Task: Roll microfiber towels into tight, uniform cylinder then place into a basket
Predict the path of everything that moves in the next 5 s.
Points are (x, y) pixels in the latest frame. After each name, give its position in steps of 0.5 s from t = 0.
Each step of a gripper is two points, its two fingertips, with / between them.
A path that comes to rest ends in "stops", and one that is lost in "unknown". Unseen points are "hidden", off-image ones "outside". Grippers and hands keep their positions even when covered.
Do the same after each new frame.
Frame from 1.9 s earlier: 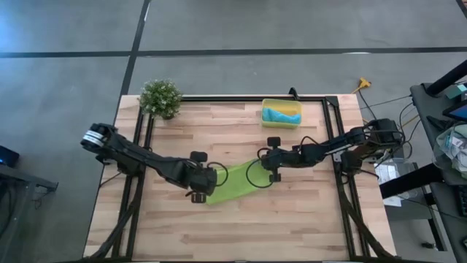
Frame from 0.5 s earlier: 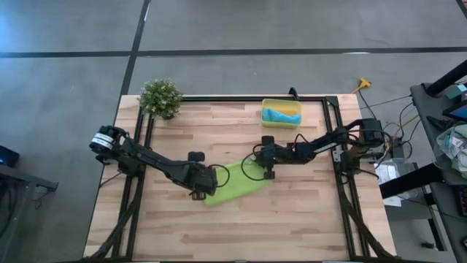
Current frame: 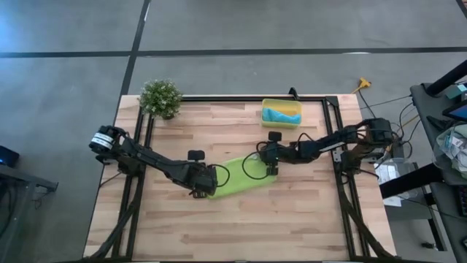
green microfiber towel: (239, 176) (242, 174) (244, 172) (244, 172) (244, 172) (244, 172) (244, 172) (248, 175) (252, 179) (254, 182) (256, 184)
robot's left gripper: (205, 169)/(206, 173) (206, 169)/(207, 174) (221, 180)/(221, 185) (222, 185)/(222, 190) (225, 191)/(225, 196) (227, 198)/(226, 203) (228, 169)/(229, 173) (223, 177)/(224, 181) (235, 194)/(236, 199) (236, 196)/(237, 201) (240, 194)/(241, 199)
robot's right gripper: (260, 155)/(261, 148) (264, 153)/(264, 152) (268, 151)/(268, 150) (268, 152)/(269, 146) (264, 169)/(263, 162) (263, 193)/(261, 187) (257, 177)/(257, 174) (255, 174)/(255, 173) (257, 169)/(257, 168) (257, 174)/(257, 173) (263, 208)/(262, 207)

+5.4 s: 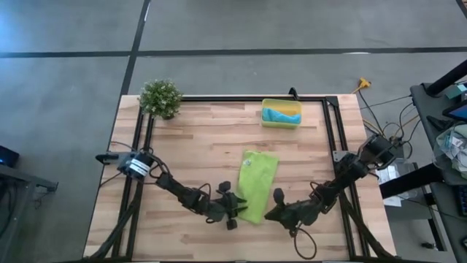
robot's left gripper: (246, 202)/(247, 207) (245, 198)/(246, 203) (246, 195)/(247, 200) (247, 195)/(247, 200) (247, 195)/(247, 200) (247, 195)/(247, 200) (247, 196)/(247, 201) (244, 200)/(244, 205) (245, 221)/(244, 226) (243, 209)/(243, 215) (243, 208)/(243, 213)
robot's right gripper: (265, 218)/(264, 218) (270, 224)/(270, 223) (267, 220)/(266, 216) (257, 220)/(255, 215) (261, 222)/(258, 217) (256, 218)/(254, 213) (256, 218)/(255, 216) (257, 219)/(257, 219) (258, 218)/(258, 218) (263, 207)/(263, 207) (266, 205)/(266, 205)

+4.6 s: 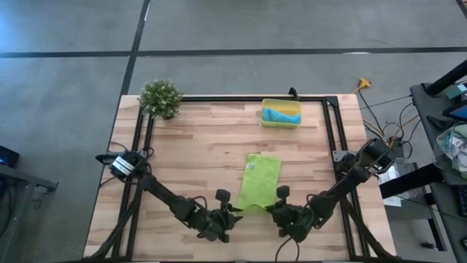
robot's left gripper: (243, 209)/(243, 215) (243, 208)/(243, 213) (243, 208)/(244, 213) (244, 208)/(244, 213) (245, 201)/(246, 206) (248, 201)/(248, 205) (248, 203)/(248, 208) (247, 204)/(246, 207) (250, 195)/(247, 201) (251, 192)/(247, 199) (250, 191)/(247, 198)
robot's right gripper: (264, 207)/(264, 207) (266, 205)/(266, 205) (270, 191)/(270, 191) (273, 183)/(273, 182) (275, 182)/(275, 181) (274, 184)/(275, 182) (274, 192)/(275, 185) (277, 207)/(276, 201) (277, 199)/(274, 192) (276, 201)/(274, 193) (274, 196)/(274, 194)

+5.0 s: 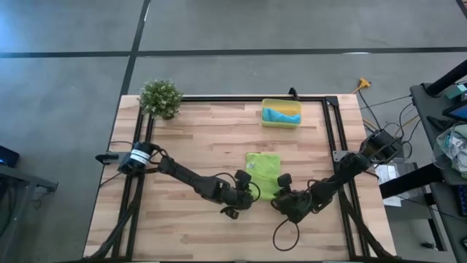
green microfiber towel: (262, 176) (258, 180) (255, 185) (254, 190) (256, 197) (257, 198) (257, 201) (258, 211) (260, 212) (262, 214) (262, 215)
robot's left gripper: (250, 191)/(247, 198) (245, 197)/(245, 197) (242, 207)/(242, 207) (241, 210)/(241, 210) (239, 221)/(239, 221) (242, 219)/(242, 219) (242, 221)/(242, 221) (240, 230)/(240, 230) (241, 224)/(241, 224) stops
robot's right gripper: (274, 196)/(274, 194) (272, 197)/(272, 197) (272, 202)/(272, 201) (272, 207)/(272, 207) (271, 217)/(271, 216) (273, 216)/(273, 216) (272, 220)/(272, 220) (270, 228)/(269, 226) (274, 227)/(273, 225) (277, 219)/(276, 217) (270, 219)/(270, 217)

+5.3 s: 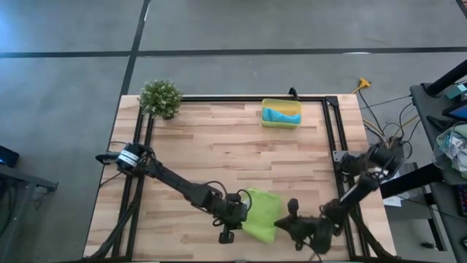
robot's left gripper: (242, 227)/(242, 227) (243, 227)/(243, 227) (247, 230)/(247, 230) (246, 220)/(246, 220) (247, 217)/(247, 217) (248, 221)/(248, 221) (243, 223)/(237, 232) (249, 242)/(244, 250) (253, 225)/(249, 231) (250, 221)/(245, 226) (246, 219)/(242, 224)
robot's right gripper: (274, 223)/(274, 223) (265, 231)/(265, 231) (264, 232)/(264, 232) (264, 241)/(264, 241) (267, 236)/(267, 236) (268, 235)/(268, 235) (268, 234)/(268, 234) (266, 229)/(266, 229) (267, 232)/(267, 232) (269, 244)/(269, 244) (267, 244)/(266, 243)

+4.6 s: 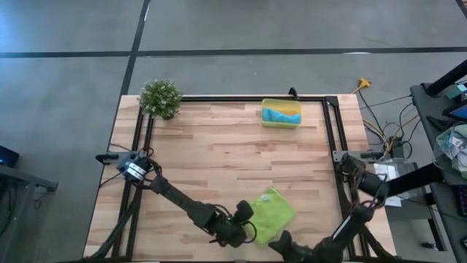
green microfiber towel: (267, 216) (267, 216) (267, 216) (267, 216) (267, 216) (267, 216) (265, 217) (267, 217) (269, 218) (272, 220) (277, 223)
robot's left gripper: (249, 221)/(245, 227) (246, 218)/(242, 224) (236, 217)/(233, 224) (232, 219)/(228, 225) (230, 220)/(227, 226) (231, 221)/(228, 228) (235, 223)/(232, 230) (235, 224)/(232, 231) (240, 227)/(237, 234) (249, 224)/(246, 230) (254, 223)/(251, 230)
robot's right gripper: (268, 244)/(268, 244) (267, 244)/(264, 243) (263, 240)/(257, 242) (262, 245)/(256, 247) (259, 243)/(253, 245) (255, 242)/(255, 242) (255, 240)/(255, 240) (264, 232)/(264, 232) (269, 235)/(269, 235) (274, 235)/(274, 234) (277, 241)/(277, 241)

